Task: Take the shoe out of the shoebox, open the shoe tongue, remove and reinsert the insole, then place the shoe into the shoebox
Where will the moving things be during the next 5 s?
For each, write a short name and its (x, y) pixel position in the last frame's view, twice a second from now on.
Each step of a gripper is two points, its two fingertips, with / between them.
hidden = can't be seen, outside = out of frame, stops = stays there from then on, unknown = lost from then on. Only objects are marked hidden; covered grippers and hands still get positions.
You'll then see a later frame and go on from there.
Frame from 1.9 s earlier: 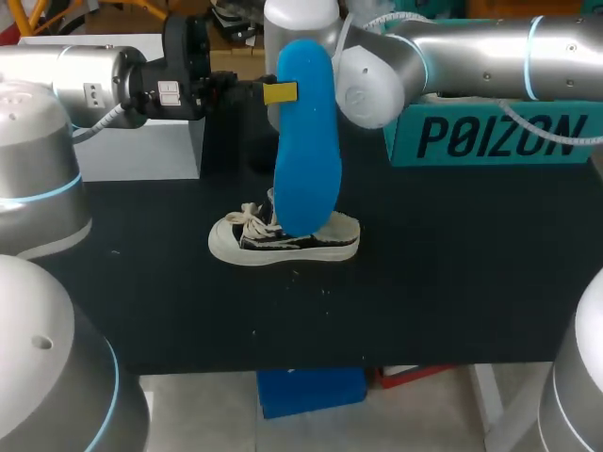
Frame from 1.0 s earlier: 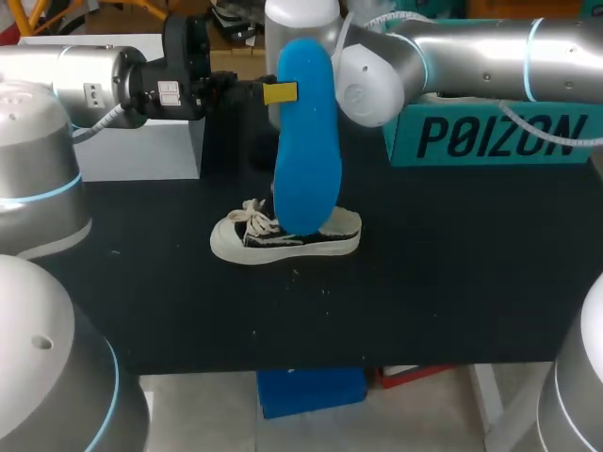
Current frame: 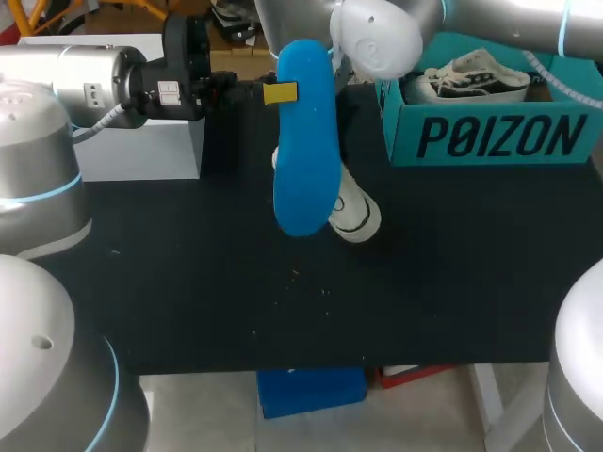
black and white canvas sneaker: (326, 188) (326, 197) (318, 206) (318, 211) (318, 216) stops
robot's right gripper: (335, 173)/(336, 172) (335, 184)/(336, 184) (326, 196)/(327, 195) (323, 206)/(324, 206) (328, 214)/(329, 214) (319, 212)/(345, 212) (325, 184)/(370, 195) (348, 174)/(388, 193) (356, 159)/(387, 186) (362, 151)/(378, 183) (365, 153)/(371, 185)

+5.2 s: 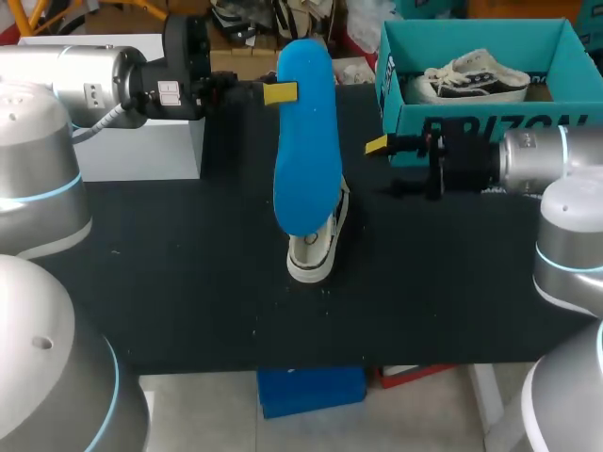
blue and white insole: (307, 140) (320, 157) (319, 158) (318, 188) (303, 222) (288, 255) (292, 263) (296, 271) (305, 238) (310, 197) (311, 196)
robot's left gripper: (297, 88)/(296, 89) (313, 124)/(311, 127) (313, 140)/(311, 144) (311, 184)/(309, 189) (289, 263)/(287, 267) (281, 285)/(280, 288) (275, 316)/(275, 318) (290, 317)/(289, 318) (303, 276)/(303, 277) (309, 236)/(309, 237) (310, 234)/(309, 235)

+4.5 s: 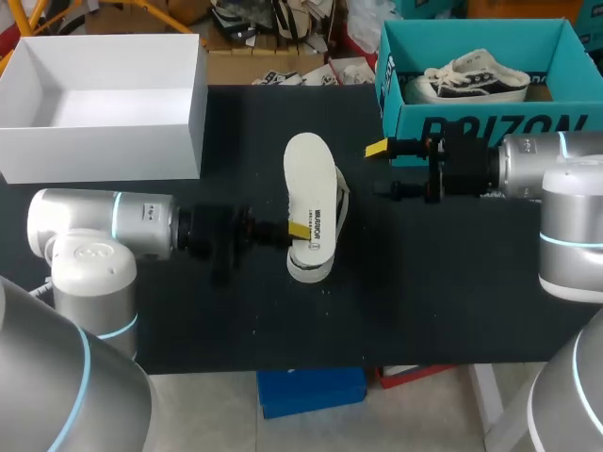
robot's left gripper: (309, 236)/(309, 237) (310, 234)/(309, 235) (310, 233)/(309, 235) (310, 233)/(309, 235) (309, 233)/(309, 235) (309, 233)/(309, 235) (308, 232)/(305, 237) (302, 198)/(277, 215) (307, 201)/(266, 205) (321, 199)/(272, 195) (339, 188)/(282, 186)
robot's right gripper: (365, 154)/(370, 186) (365, 154)/(370, 186) (348, 166)/(352, 196) (328, 173)/(334, 203) (319, 175)/(324, 196) (321, 179)/(322, 183) stops

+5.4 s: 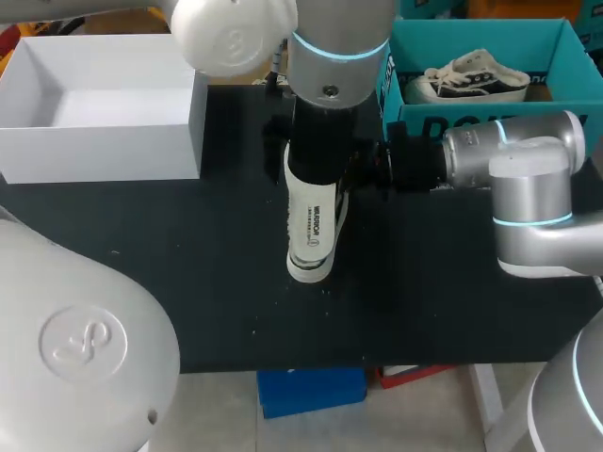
robot's left gripper: (340, 189)/(283, 181) (344, 186)/(287, 179) (340, 160)/(285, 155) (341, 125)/(288, 121) (340, 106)/(289, 104) (343, 104)/(292, 103) (344, 119)/(290, 118) (343, 154)/(287, 152) (337, 173)/(279, 171) (345, 186)/(287, 185) (329, 186)/(276, 190)

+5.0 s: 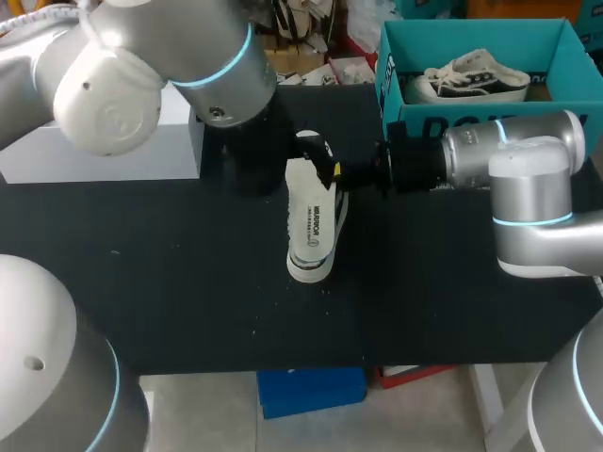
blue and white insole: (310, 194) (310, 194) (310, 194) (310, 194) (310, 194) (310, 194) (310, 194) (311, 197) (314, 202) (298, 223) (275, 253)
robot's left gripper: (329, 186)/(276, 190) (306, 187)/(262, 198) (291, 178)/(257, 202) (279, 174)/(261, 208) (282, 176)/(277, 207) (292, 181)/(293, 201) (304, 182)/(305, 195) (311, 187)/(312, 191) (315, 195)/(315, 197) (300, 218)/(299, 220) (280, 246)/(279, 249)
robot's right gripper: (319, 180)/(320, 181) (319, 180)/(320, 181) (319, 180)/(320, 181) (319, 180)/(320, 181) (319, 180)/(320, 181) (319, 180)/(320, 181) (319, 180)/(320, 181) (319, 180)/(320, 181) (322, 169)/(326, 180) (341, 165)/(355, 197) (368, 189)/(387, 224)

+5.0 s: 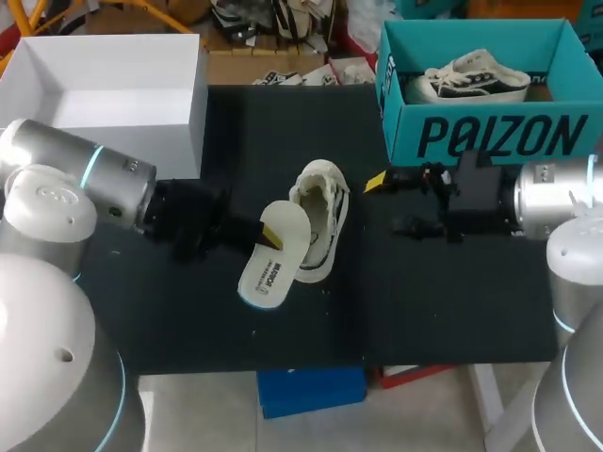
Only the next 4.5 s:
blue and white insole: (275, 253) (269, 265) (273, 273) (285, 266) (295, 253) (303, 242) (307, 235) (310, 229) stops
robot's left gripper: (280, 246)/(279, 249) (275, 258)/(273, 260) (280, 267)/(277, 269) (291, 262)/(289, 263) (299, 249)/(297, 251) (308, 239)/(306, 241) (315, 228)/(313, 229) (322, 222)/(314, 227) (330, 219)/(301, 238) (319, 234)/(302, 244)
robot's right gripper: (368, 189)/(387, 224) (386, 203)/(407, 240) (391, 208)/(412, 244) stops

